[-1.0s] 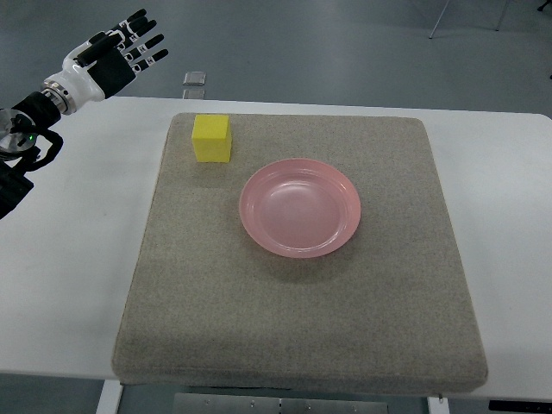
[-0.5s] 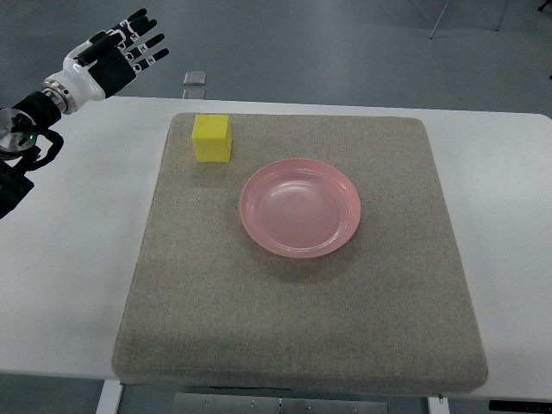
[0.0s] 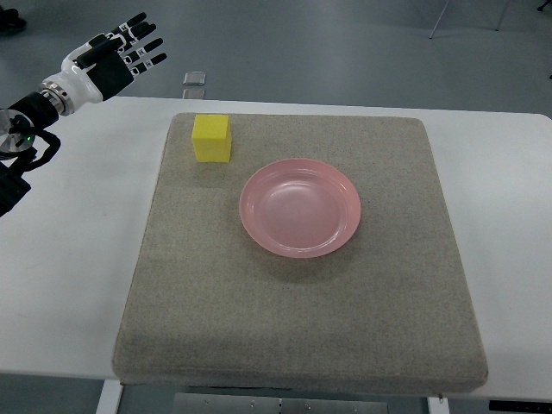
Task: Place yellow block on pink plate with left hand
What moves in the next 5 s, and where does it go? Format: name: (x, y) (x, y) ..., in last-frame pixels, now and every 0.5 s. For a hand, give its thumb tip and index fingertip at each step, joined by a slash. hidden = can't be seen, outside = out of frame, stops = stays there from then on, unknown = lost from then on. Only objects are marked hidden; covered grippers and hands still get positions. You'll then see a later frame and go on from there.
yellow block: (211, 138) (211, 138) (211, 138) (211, 138) (212, 140) (217, 132) (245, 132) (294, 172) (304, 203) stops
black and white robot hand: (121, 41)/(145, 15) (171, 92)/(191, 48) (198, 131)/(220, 73) (196, 152)/(222, 98) (208, 161)/(226, 111) (216, 150)/(226, 103) (243, 150)/(258, 103) (285, 190)/(314, 142) (296, 220)/(323, 175) (281, 211)/(331, 155) (228, 158)/(273, 110)

